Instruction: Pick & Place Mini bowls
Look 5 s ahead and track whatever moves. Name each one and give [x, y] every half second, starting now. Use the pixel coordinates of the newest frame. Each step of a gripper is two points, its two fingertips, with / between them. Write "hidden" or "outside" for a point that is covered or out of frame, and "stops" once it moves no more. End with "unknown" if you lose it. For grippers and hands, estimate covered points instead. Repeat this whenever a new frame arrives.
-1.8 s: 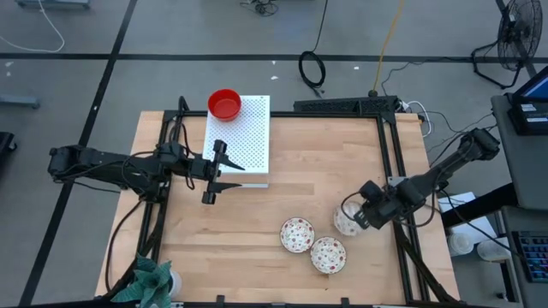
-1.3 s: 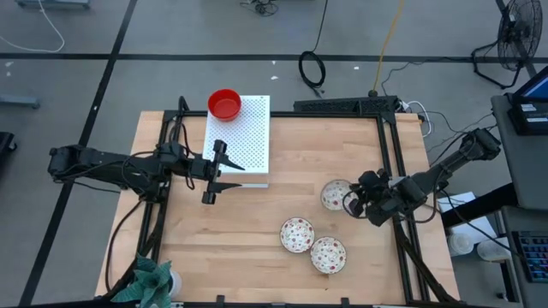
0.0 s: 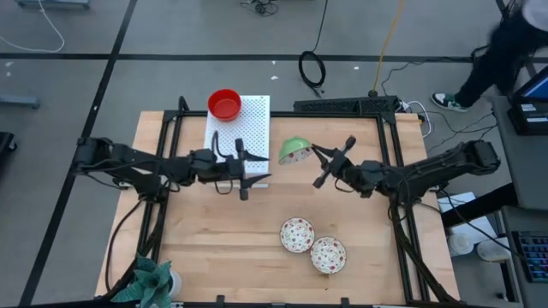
green floral mini bowl: [295, 151] [294, 146] [289, 144] [270, 146] [243, 147] [245, 152] [245, 150] [246, 147] stops
robot's left gripper: [271, 160]/[272, 174] [278, 144]/[283, 157] [276, 137]/[278, 140] [255, 130]/[256, 130] [234, 135]/[234, 135] [237, 143]/[237, 143] [234, 140]/[235, 141] [233, 139]/[236, 142] [233, 138]/[236, 141] [233, 130]/[237, 132] [238, 138]/[240, 143]
robot's right gripper: [312, 145]/[312, 145] [311, 142]/[311, 142] [307, 147]/[307, 146] [302, 162]/[302, 161] [302, 170]/[302, 168] [302, 168]/[302, 167] [302, 168]/[302, 167] [302, 168]/[302, 167] [302, 168]/[302, 167] [302, 168]/[302, 167] [303, 179]/[304, 178]

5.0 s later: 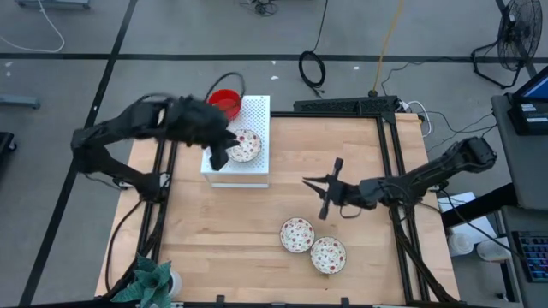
green floral mini bowl: [328, 255] [328, 255] [328, 255] [328, 255] [329, 254] [334, 255] [337, 253] [331, 228] [330, 208] [326, 202] [325, 200]
robot's left gripper: [238, 138]/[240, 143] [238, 167]/[241, 172] [260, 196]/[261, 202] [261, 190]/[262, 196] stops
robot's right gripper: [303, 179]/[304, 178] [312, 214]/[313, 208] [351, 236]/[353, 225] [343, 245]/[344, 235] [342, 258]/[343, 248] [341, 245]/[341, 240] [340, 241]/[340, 240] [338, 211]/[338, 210] [335, 192]/[335, 192] [332, 193]/[334, 189] [336, 194]/[340, 187]

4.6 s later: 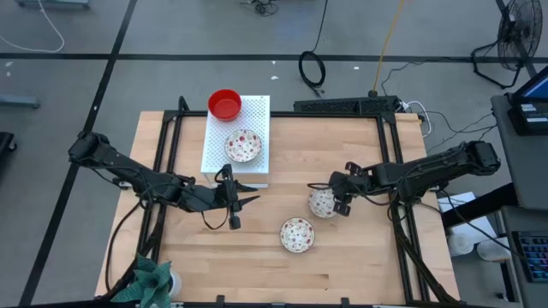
green floral mini bowl: [325, 201] [325, 200] [325, 200] [328, 203] [326, 197] [318, 182] [310, 166] [306, 162] [300, 163] [295, 161] [291, 165]
robot's left gripper: [260, 190]/[261, 196] [260, 190]/[261, 196] [260, 190]/[261, 196] [260, 190]/[261, 196] [260, 190]/[261, 196] [262, 189]/[263, 195] [281, 174]/[284, 181] [286, 161]/[292, 176] [287, 161]/[293, 175] [284, 156]/[288, 162] [283, 156]/[283, 157]
robot's right gripper: [332, 194]/[334, 189] [336, 194]/[340, 186] [336, 197]/[341, 190] [336, 198]/[339, 193] [331, 195]/[331, 195] [325, 169]/[325, 169] [322, 147]/[322, 147] [320, 152]/[320, 152] [313, 156]/[313, 156] [310, 158]/[310, 158] [305, 175]/[306, 172]

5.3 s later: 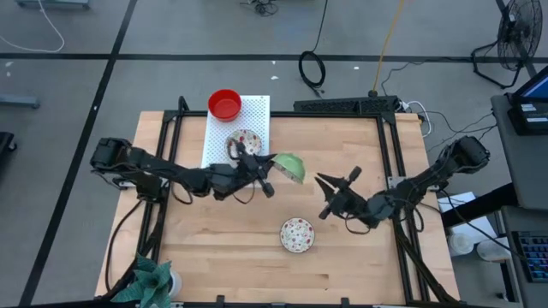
green floral mini bowl: [289, 167] [256, 138] [247, 133] [244, 135] [242, 136] [242, 136] [242, 137] [242, 138] [242, 136] [243, 133] [243, 138]
robot's left gripper: [280, 155]/[280, 155] [248, 122]/[248, 123] [234, 125]/[234, 125] [235, 126]/[236, 126] [235, 127]/[235, 127] [233, 126]/[234, 127] [232, 129]/[232, 129] [233, 130]/[234, 130] [232, 127]/[232, 127] [229, 133]/[230, 133] [226, 140]/[226, 140]
robot's right gripper: [316, 175]/[318, 173] [325, 166]/[327, 164] [330, 154]/[332, 152] [338, 150]/[340, 148] [349, 156]/[349, 155] [347, 170]/[347, 170] [347, 174]/[347, 174] [354, 181]/[354, 181] stops

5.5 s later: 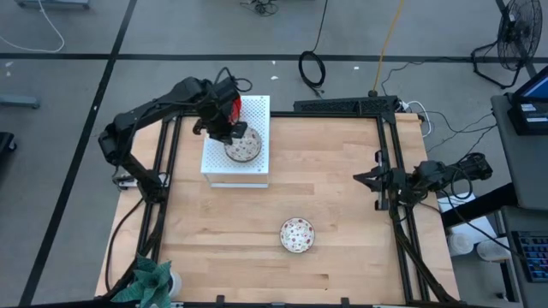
robot's left gripper: [230, 143]/[230, 143] [229, 146]/[230, 146] [226, 146]/[233, 147] [225, 143]/[232, 144] [225, 142]/[232, 142] [222, 136]/[229, 136] [222, 114]/[228, 117] [261, 167]/[262, 177] [287, 206]/[288, 216] [295, 209]/[295, 218] [295, 211]/[296, 219]

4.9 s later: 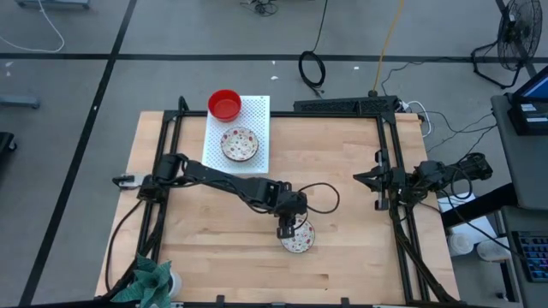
robot's left gripper: [295, 210]/[295, 219] [296, 213]/[296, 222] [293, 217]/[292, 226] [297, 218]/[297, 226] [293, 217]/[293, 226] [299, 218]/[298, 226] [299, 218]/[298, 223] [296, 218]/[296, 220] [294, 222]/[294, 226] stops

